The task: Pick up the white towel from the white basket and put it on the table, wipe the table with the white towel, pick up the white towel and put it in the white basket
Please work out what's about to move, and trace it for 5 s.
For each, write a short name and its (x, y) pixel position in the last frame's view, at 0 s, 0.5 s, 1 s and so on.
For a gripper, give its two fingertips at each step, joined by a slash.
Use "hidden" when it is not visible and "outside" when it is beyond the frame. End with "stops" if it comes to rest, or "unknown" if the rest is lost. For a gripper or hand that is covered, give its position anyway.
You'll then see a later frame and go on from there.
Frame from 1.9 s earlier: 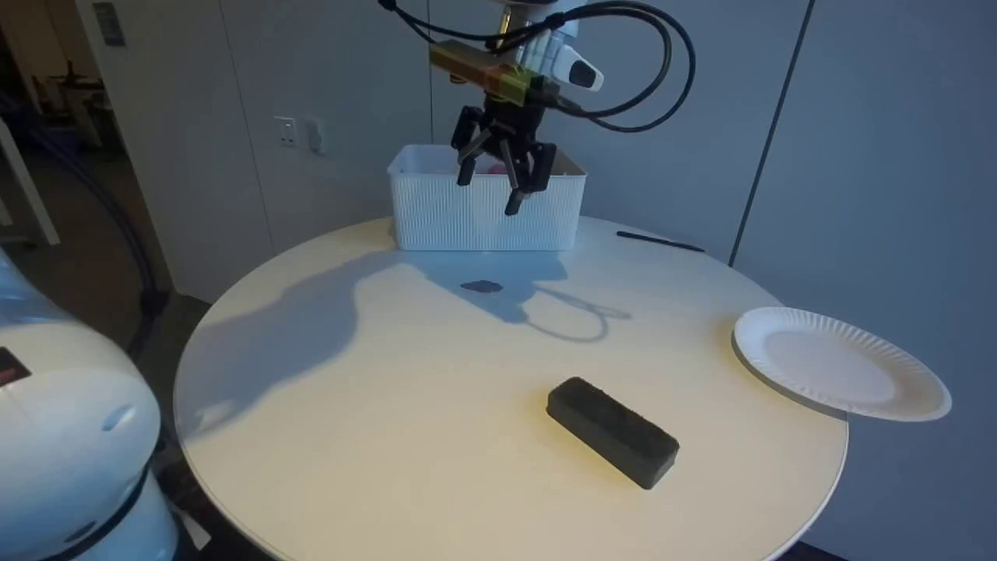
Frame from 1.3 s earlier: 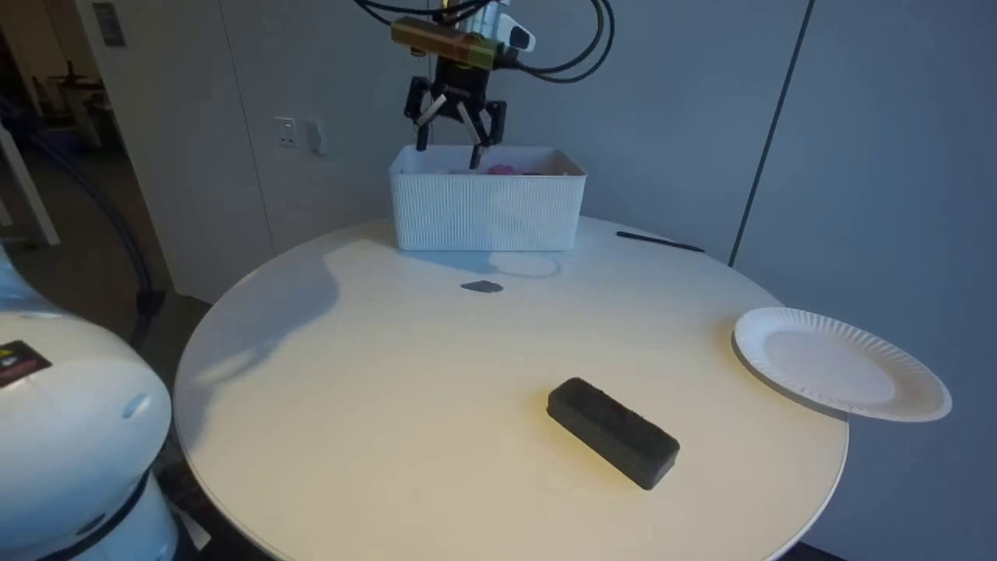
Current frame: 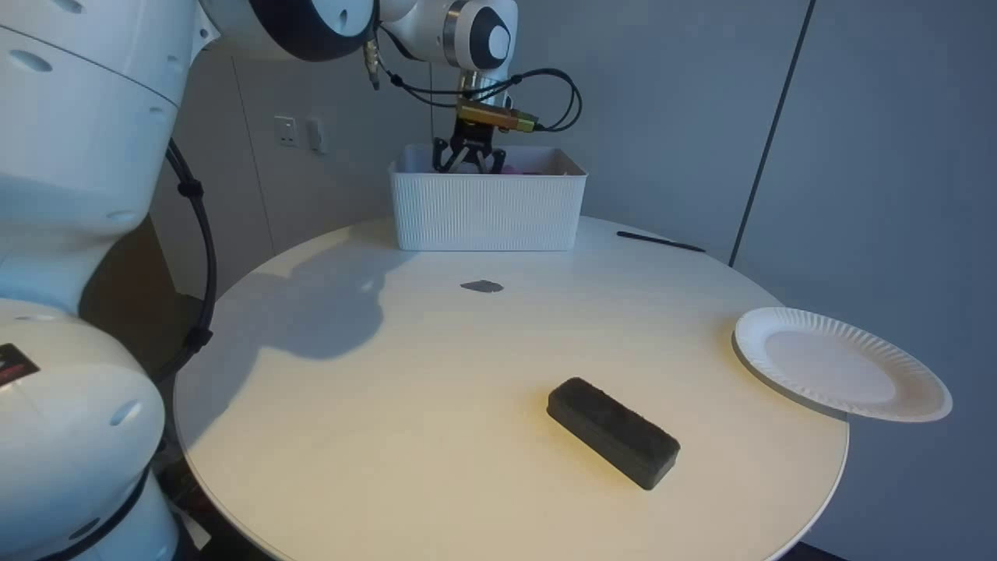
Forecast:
white towel: hidden hidden hidden hidden hidden hidden hidden hidden hidden (439, 148) (486, 75)
gripper: (478, 199)/(445, 195) (442, 198)/(432, 194) (431, 181)/(427, 180) (425, 128)/(417, 127) (445, 184)/(416, 177) (442, 215)/(407, 209) (444, 225)/(422, 228) (438, 222)/(433, 223) (436, 195)/(432, 196) (447, 112)/(443, 114) (492, 22)/(487, 26)

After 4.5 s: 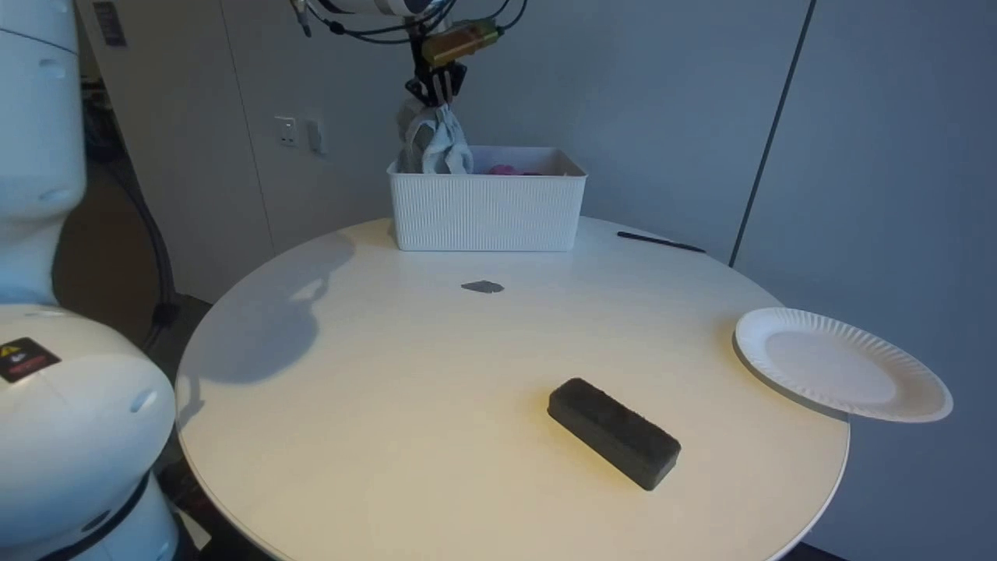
white towel: (436, 153) (483, 80) (503, 141) (521, 213) (529, 270) (511, 288) (489, 291) (467, 293) (456, 298) stops
gripper: (445, 117)/(441, 119) (489, 29)/(483, 33) outside (561, 81)/(553, 84) (532, 221)/(524, 221) (518, 241)/(511, 240) (532, 262)/(526, 260) (481, 259)/(475, 257) (449, 258)/(443, 256) (466, 258)/(453, 256) (469, 232)/(441, 229)

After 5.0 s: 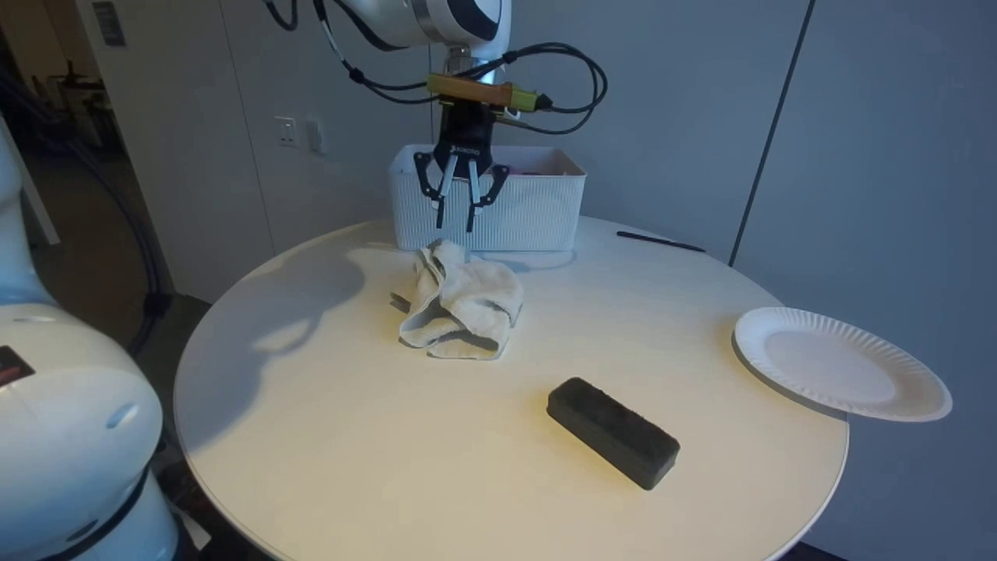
white towel: (461, 302) (461, 302) (462, 308) (466, 316) (470, 316) (495, 310) (539, 306) (512, 308) (485, 309) stops
gripper: (469, 232)/(441, 229) (475, 239)/(434, 233) (484, 282)/(430, 271) (477, 319)/(448, 313) (468, 316)/(459, 316) (488, 308)/(479, 309) (563, 301)/(557, 301) (506, 300)/(499, 300) (457, 311)/(450, 311) (471, 306)/(465, 305) (535, 295)/(529, 294)

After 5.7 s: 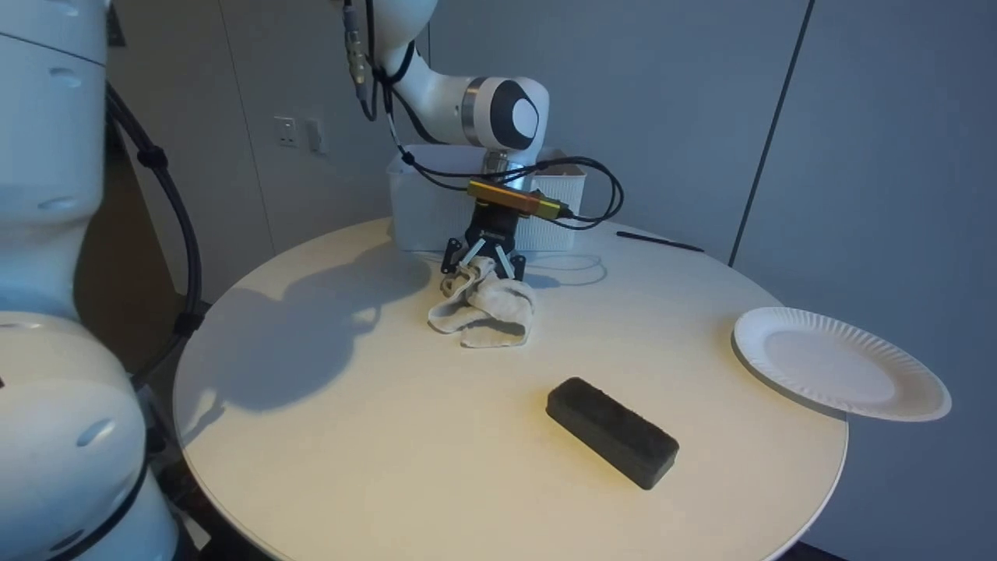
white towel: (484, 305) (479, 306) (473, 307) (473, 303) (471, 271) (461, 200) (463, 162) (485, 175) (506, 187) stops
gripper: (478, 304)/(473, 303) (439, 317)/(433, 316) (472, 304)/(467, 304) (474, 304)/(469, 303) (476, 269)/(471, 270) (457, 183)/(452, 185) (453, 99)/(450, 102) (495, 123)/(492, 125) (524, 190)/(508, 200) (503, 104)/(472, 132) (495, 98)/(454, 123)

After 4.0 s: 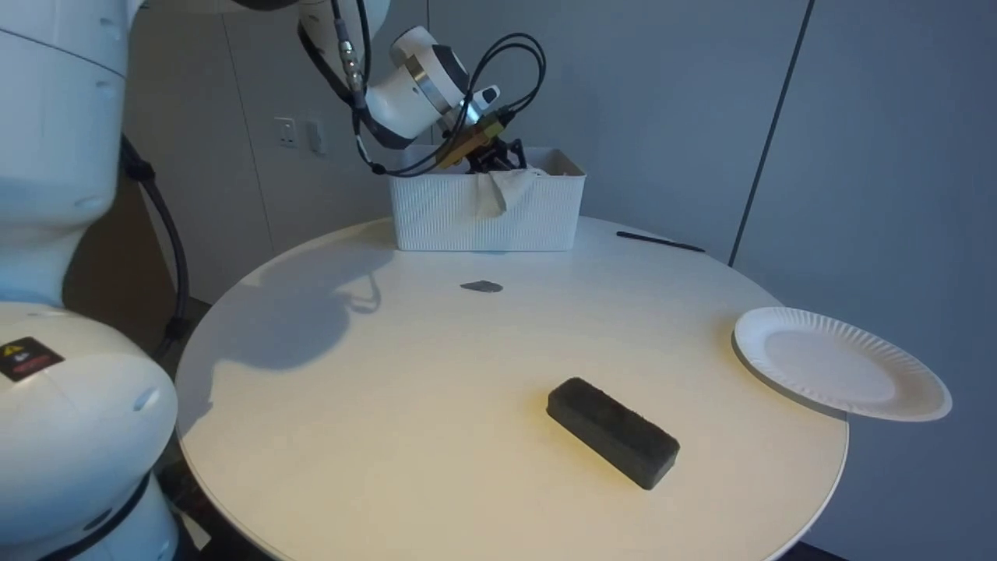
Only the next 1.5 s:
gripper: (524, 190)/(508, 200) (503, 104)/(472, 132) (495, 98)/(454, 123) (512, 151)/(463, 165)

